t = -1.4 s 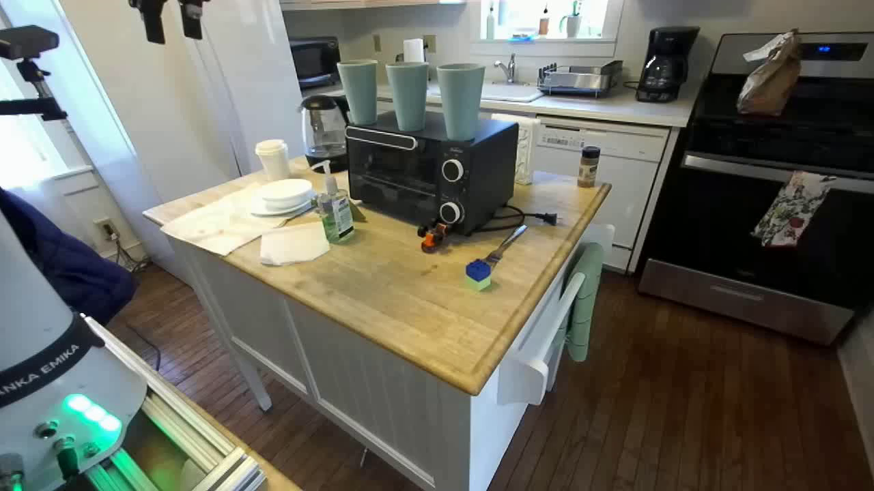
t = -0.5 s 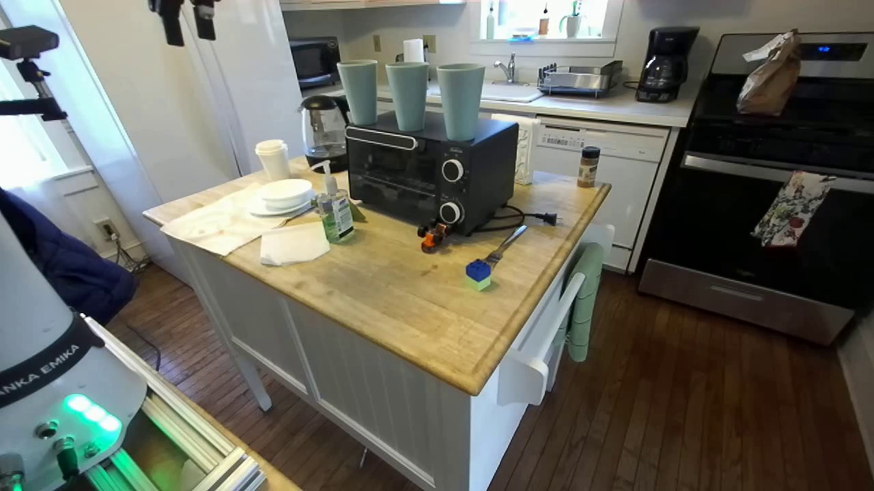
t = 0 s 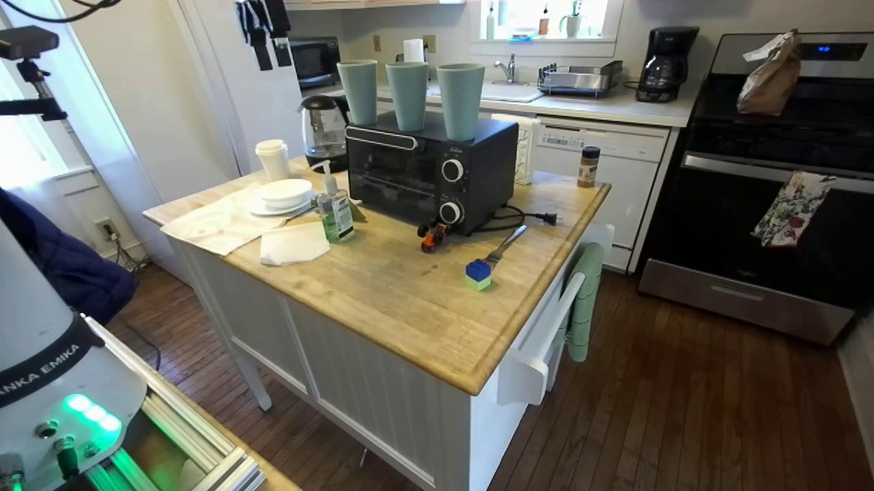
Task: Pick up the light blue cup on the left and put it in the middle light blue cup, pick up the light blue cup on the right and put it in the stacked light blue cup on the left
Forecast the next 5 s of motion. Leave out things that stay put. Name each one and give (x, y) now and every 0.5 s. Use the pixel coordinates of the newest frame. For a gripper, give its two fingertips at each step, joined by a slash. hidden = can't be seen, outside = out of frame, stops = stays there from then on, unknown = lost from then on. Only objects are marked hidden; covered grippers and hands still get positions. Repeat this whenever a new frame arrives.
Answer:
gripper: (285, 64)/(268, 69) (323, 63)/(309, 58) (333, 70)/(319, 61) (333, 69)/(320, 59) (342, 71)/(333, 55) (350, 78)/(345, 57) (352, 85)/(350, 62) (354, 92)/(353, 68) (352, 93)/(354, 69) (349, 88)/(352, 65) (351, 85)/(352, 75)

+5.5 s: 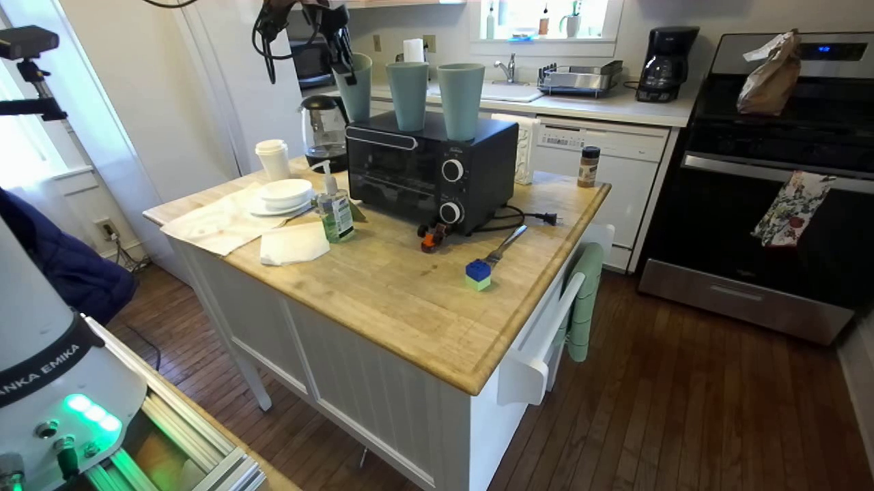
light blue cup: (354, 87) (359, 83) (362, 50) (366, 23) (385, 8) (396, 14) (398, 27) (395, 37) (395, 59) (400, 80) (403, 89)
gripper: (353, 82)/(353, 81) (357, 80)/(357, 79) (364, 48)/(364, 46) (365, 8)/(365, 7) outside outside outside (395, 14)/(395, 14) (393, 39)/(393, 38) (400, 53)/(400, 52) (408, 40)/(409, 33)

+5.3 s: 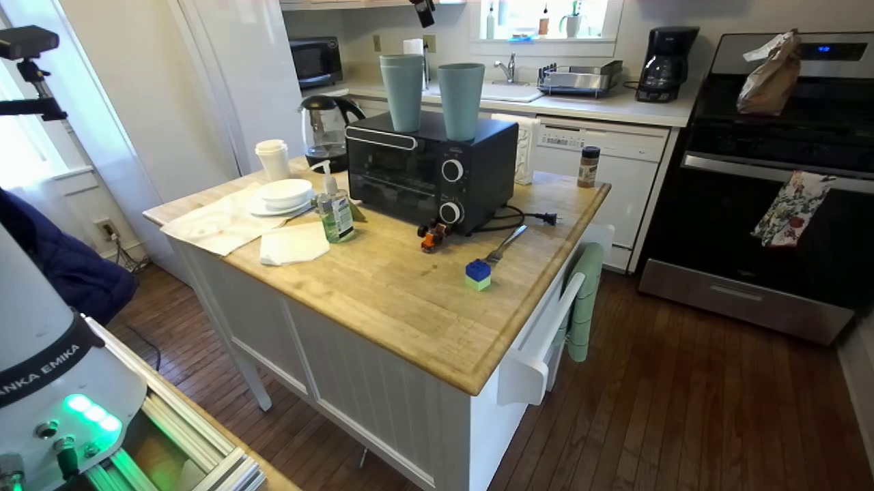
light blue cup: (460, 101) (460, 101) (460, 101) (460, 101) (460, 101) (459, 100) (457, 93) (466, 72) (461, 26) (435, 2) (407, 7)
gripper: (430, 23)/(431, 11) (443, 18)/(445, 5) (461, 43)/(468, 31) (457, 70)/(465, 62) (451, 88)/(457, 81) (453, 84)/(456, 81) (453, 78)/(453, 77) (461, 53)/(461, 53) outside outside outside

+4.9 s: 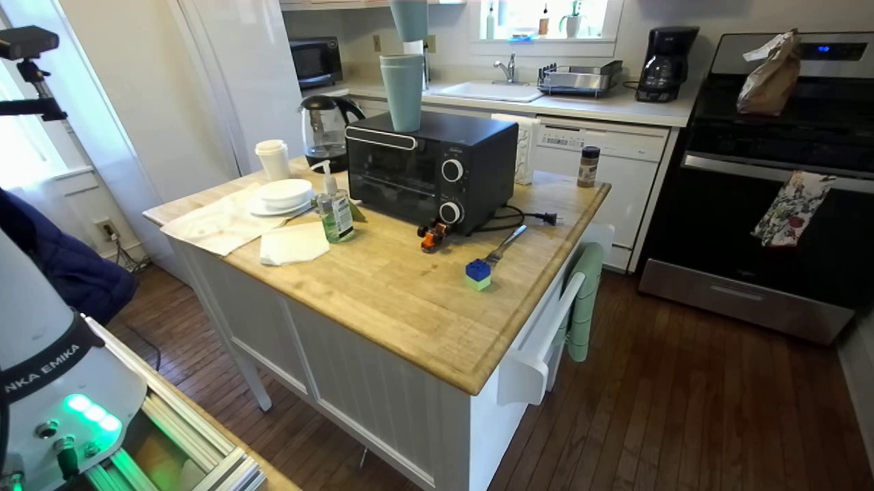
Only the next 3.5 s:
light blue cup: (408, 5) (395, 14) (389, 20) (394, 24) (397, 28) (401, 54) (402, 79) (402, 82)
gripper: outside outside outside outside (399, 3)/(399, 3) (400, 18)/(400, 17) (402, 18)/(401, 11) (408, 1)/outside

